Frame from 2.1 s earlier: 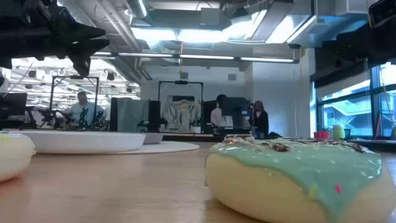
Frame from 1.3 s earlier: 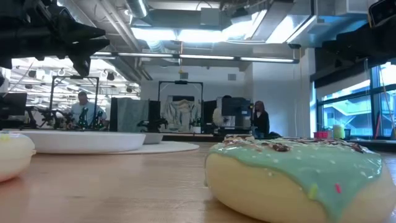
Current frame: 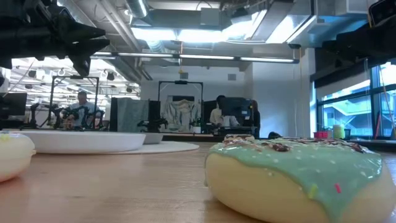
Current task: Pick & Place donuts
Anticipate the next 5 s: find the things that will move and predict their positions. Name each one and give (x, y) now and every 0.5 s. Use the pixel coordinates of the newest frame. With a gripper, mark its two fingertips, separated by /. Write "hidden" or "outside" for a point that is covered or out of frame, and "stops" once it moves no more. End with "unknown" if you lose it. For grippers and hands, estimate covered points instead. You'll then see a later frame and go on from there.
robot's left gripper: (110, 42)/(106, 35) (110, 42)/(106, 35) (110, 42)/(106, 35) (110, 42)/(106, 35) (110, 42)/(106, 35) (111, 44)/(108, 37) (112, 45)/(107, 36) (114, 50)/(107, 32) (125, 19)/(115, 0) (126, 39)/(98, 18) (87, 79)/(26, 56)

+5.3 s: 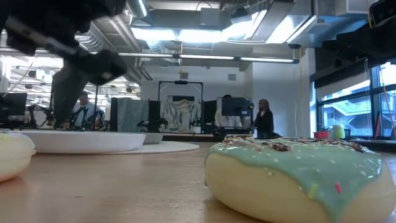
white-iced donut: (14, 157) (14, 156) (39, 140) (100, 103) (144, 85) (137, 110) (132, 126) (131, 128) (129, 130) (126, 133) (125, 133)
robot's left gripper: (56, 124)/outside (37, 164)/outside (31, 155)/outside (87, 103)/(76, 99) (141, 86)/(143, 86) (131, 107)/(135, 107) (124, 127)/(128, 129) (124, 128)/(127, 129) (122, 126)/(128, 129) (119, 124)/(126, 128) (145, 109)/(151, 111)

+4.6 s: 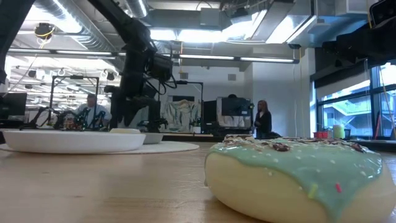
robot's left gripper: (120, 121)/(126, 124) (161, 108)/(167, 108) (217, 114)/(225, 111) (239, 95)/(247, 92) (204, 55)/(207, 47) (202, 45)/(204, 33) (202, 46)/(204, 33) stops
robot's right gripper: (337, 39)/(323, 45) (337, 39)/(323, 45) (337, 39)/(323, 45) (350, 22)/(332, 32) (333, 20)/(320, 32) (296, 37)/(296, 44) (270, 77)/(278, 78) (247, 103)/(258, 105) (245, 134)/(255, 136) (243, 142)/(252, 144) (244, 143)/(246, 143)

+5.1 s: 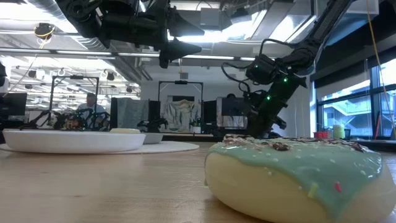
chocolate-drizzled donut: (239, 140) (230, 118) (221, 96) (213, 79) (207, 67) (205, 65) (204, 66) (192, 78) (152, 112) (136, 120) (129, 124)
robot's left gripper: (202, 48)/(204, 34) (200, 53)/(204, 39) (190, 74)/(197, 65) (191, 72)/(197, 65) (191, 68)/(198, 60) (192, 66)/(198, 60) (195, 62)/(196, 60) (185, 74)/(186, 74) (141, 106)/(141, 106) (125, 115)/(125, 115) (124, 115)/(126, 115)
robot's right gripper: (243, 140)/(245, 141) (232, 97)/(232, 98) (226, 84)/(227, 85) (218, 67)/(219, 67) (214, 58)/(215, 58) (213, 56)/(214, 56) (213, 56)/(214, 56) (217, 48)/(222, 54) (236, 52)/(240, 58) (242, 64)/(247, 70) (242, 64)/(247, 70)

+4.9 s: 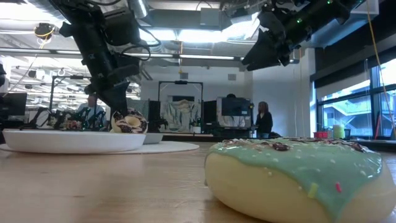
chocolate-drizzled donut: (129, 124) (129, 124) (129, 125) (128, 125) (125, 126) (122, 130) stops
robot's left gripper: (124, 115)/(126, 115) (124, 115)/(126, 115) (123, 116)/(127, 115) (122, 115)/(127, 115) (117, 117)/(123, 116) (116, 114)/(124, 115) (141, 99)/(148, 98) (162, 80)/(166, 76) (164, 76)/(167, 71) (164, 76)/(167, 72) (165, 81)/(170, 76)
robot's right gripper: (242, 64)/(247, 70) (244, 67)/(249, 73) (244, 67)/(249, 73) (244, 67)/(249, 73) (244, 67)/(248, 73) (244, 67)/(248, 73) (244, 71)/(247, 77) (250, 125)/(251, 126) (253, 147)/(255, 148) (249, 145)/(250, 145) (210, 101)/(210, 101)

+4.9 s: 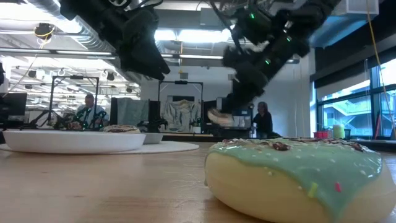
brown sprinkled donut: (221, 118) (196, 75) (196, 73) (195, 71) (194, 71) (194, 72) (167, 89) (122, 118) (91, 126) stops
robot's left gripper: (164, 78)/(168, 73) (175, 88)/(184, 84) (183, 77)/(192, 71) (186, 74)/(195, 67) (188, 72)/(192, 69) (189, 71)/(191, 70) (175, 92)/(176, 91) (118, 118)/(119, 117) (87, 123)/(88, 122) (87, 123)/(88, 122) (83, 124)/(85, 122)
robot's right gripper: (220, 114)/(220, 114) (197, 73)/(198, 73) (198, 72)/(199, 72) (196, 68)/(196, 68) (196, 68)/(196, 68) (195, 68)/(196, 69) (226, 63)/(231, 63) (233, 68)/(239, 68) stops

